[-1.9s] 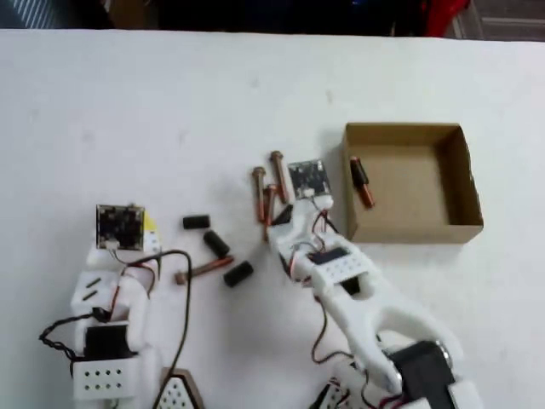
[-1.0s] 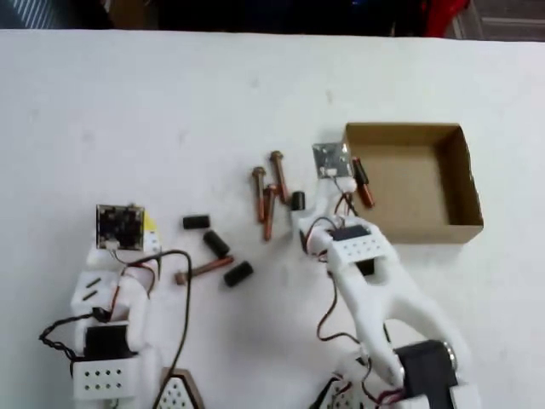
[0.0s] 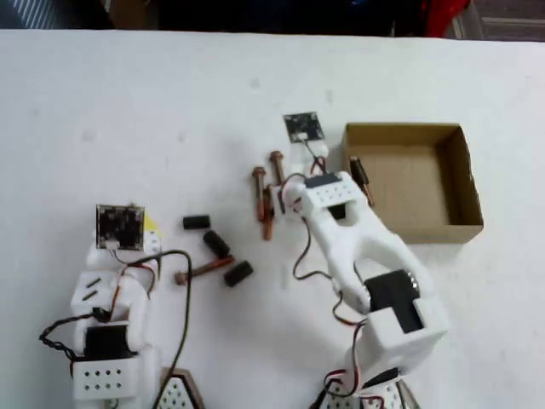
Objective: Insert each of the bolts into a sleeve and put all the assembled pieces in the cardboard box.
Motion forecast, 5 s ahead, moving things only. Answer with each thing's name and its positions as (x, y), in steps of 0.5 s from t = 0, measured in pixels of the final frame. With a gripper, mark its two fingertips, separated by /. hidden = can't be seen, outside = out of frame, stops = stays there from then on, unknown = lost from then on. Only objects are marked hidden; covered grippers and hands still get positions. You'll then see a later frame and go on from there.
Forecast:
black sleeve: hidden hidden hidden (311, 207) (317, 208) (327, 198) hidden (328, 218) (325, 212) (323, 209) (329, 205)
left gripper: (130, 204)/(137, 204) (130, 204)/(137, 204) (130, 204)/(137, 204) (130, 204)/(137, 204) (133, 205)/(140, 205) (146, 205)/(153, 205) (152, 206)/(158, 206) (157, 207)/(164, 208) (171, 188)/(181, 191) (213, 176)/(229, 179) (245, 175)/(268, 176)
right gripper: (285, 204)/(312, 200) (291, 203)/(314, 199) (297, 205)/(315, 202) (302, 207)/(319, 204) (309, 209)/(326, 206) (319, 199)/(336, 197) (326, 213)/(343, 210) (319, 221)/(336, 217) (316, 214)/(334, 210) (314, 212)/(332, 206) (319, 209)/(337, 204)

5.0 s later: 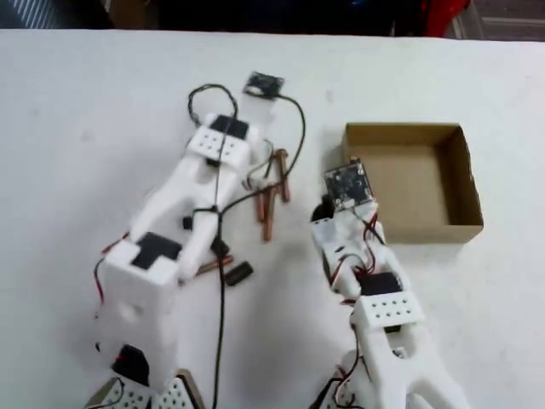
black sleeve: (329, 205) (329, 205) (330, 204) (330, 204) (330, 204) (320, 210) (305, 213) (303, 202) (300, 199) (277, 208) (261, 218)
copper bolt: (260, 194) (260, 194) (258, 194) (254, 193) (245, 200) (231, 199) (204, 213) (178, 230) (181, 198) (194, 173) (200, 162)
left gripper: (245, 175)/(268, 176) (250, 180)/(275, 176) (250, 181)/(276, 177) (250, 181)/(266, 181) (241, 188)/(254, 191) (228, 182)/(242, 187) (201, 192)/(216, 197) (175, 208)/(190, 212) (175, 185)/(191, 188) (185, 166)/(204, 168) (189, 153)/(210, 157)
right gripper: (319, 209)/(337, 204) (320, 208)/(338, 203) (320, 208)/(338, 203) (320, 208)/(338, 203) (320, 208)/(338, 203) (311, 213)/(329, 208) (296, 216)/(314, 209) (292, 204)/(312, 196) (288, 199)/(309, 190) (266, 207)/(286, 198) (250, 217)/(270, 207)

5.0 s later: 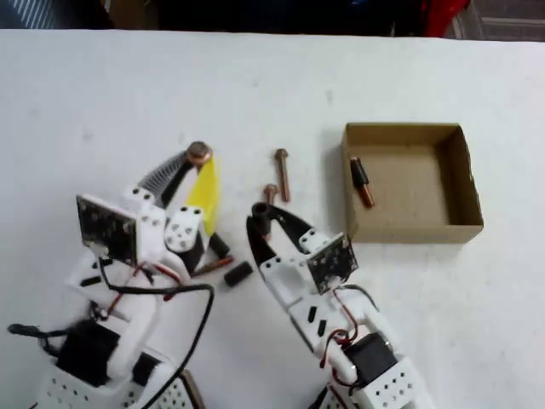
black sleeve: (261, 218) (254, 222) (255, 215) (255, 215) (255, 215) (256, 214) (260, 211) (262, 214) (264, 218) (291, 216) (334, 210)
copper bolt: (200, 162) (232, 173) (233, 174) (239, 181) (248, 192) (251, 197) (258, 203) (261, 210) (264, 216) (291, 215) (334, 209)
left gripper: (189, 153)/(210, 157) (221, 164)/(244, 168) (221, 165)/(244, 169) (226, 173)/(249, 176) (235, 184)/(257, 188) (237, 186)/(261, 190) (240, 186)/(269, 193) (219, 174)/(256, 180) (192, 159)/(237, 164) (174, 171)/(222, 177) (164, 201)/(208, 208)
right gripper: (250, 217)/(270, 207) (241, 219)/(260, 209) (243, 213)/(262, 202) (243, 213)/(263, 202) (244, 213)/(263, 203) (245, 212)/(266, 202) (250, 211)/(274, 201) (251, 213)/(274, 202) (252, 216)/(274, 205) (278, 212)/(300, 203) (321, 203)/(344, 199)

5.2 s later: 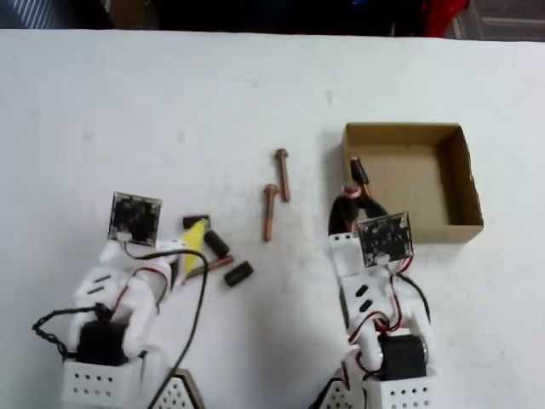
black sleeve: (351, 207) (369, 192) (377, 159) (391, 177) (375, 186) (369, 185) hidden hidden (370, 183) stops
copper bolt: (351, 207) (369, 191) (377, 163) (391, 187) (376, 194) (371, 194) stops
left gripper: (160, 213)/(203, 221) (157, 217)/(202, 226) (152, 222)/(197, 227) (132, 223)/(177, 224) (133, 223)/(178, 224) (134, 223)/(178, 224) (134, 223)/(178, 224) (125, 224)/(169, 223) (102, 228)/(145, 224) (73, 239)/(115, 229) (52, 248)/(92, 234)
right gripper: (338, 199)/(362, 197) (356, 185)/(380, 180) (368, 163)/(388, 159) (382, 177)/(400, 176) (365, 184)/(387, 181) (358, 173)/(382, 170) (327, 173)/(352, 165) (285, 204)/(307, 192) (256, 252)/(274, 237) (240, 271)/(254, 252) (238, 276)/(247, 254)

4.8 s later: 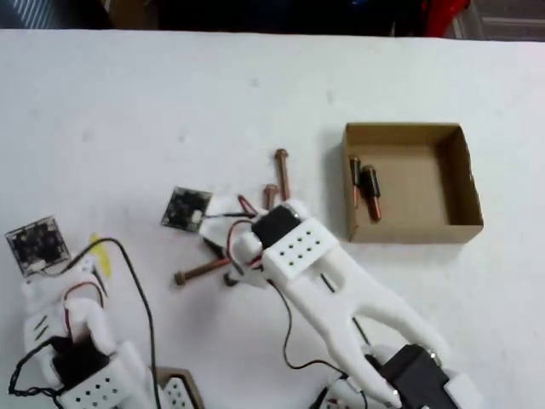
black sleeve: (238, 273) hidden hidden hidden hidden hidden hidden hidden hidden hidden (276, 261)
right gripper: (238, 274)/(249, 253) (238, 278)/(245, 256) (238, 282)/(241, 259) (239, 284)/(240, 261) (240, 282)/(240, 263) (242, 279)/(243, 262) (260, 267)/(265, 251) (273, 259)/(283, 245) (271, 260)/(282, 245) (270, 259)/(282, 245) (272, 257)/(286, 241)

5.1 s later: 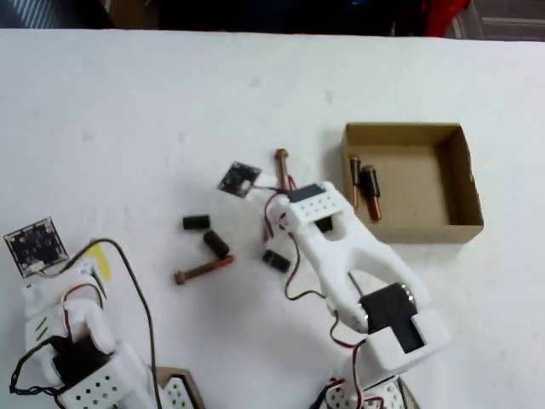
black sleeve: (276, 261) (259, 290) (258, 291) (256, 291) (252, 297) (249, 302) hidden hidden hidden hidden (267, 245)
left gripper: (53, 251)/(92, 239) (53, 251)/(92, 239) (53, 251)/(92, 239) (53, 251)/(92, 239) (53, 251)/(92, 239) (53, 251)/(92, 239) (53, 251)/(92, 239) (53, 251)/(92, 239) (53, 251)/(92, 239) (60, 249)/(100, 238) (78, 245)/(120, 237)
right gripper: (272, 256)/(286, 240) (272, 254)/(287, 238) (264, 274)/(278, 256) (255, 293)/(269, 275) (250, 297)/(264, 279) (244, 302)/(259, 282) (244, 313)/(257, 293) (246, 315)/(258, 298) (246, 312)/(256, 297) (248, 291)/(259, 277) (261, 252)/(273, 239)

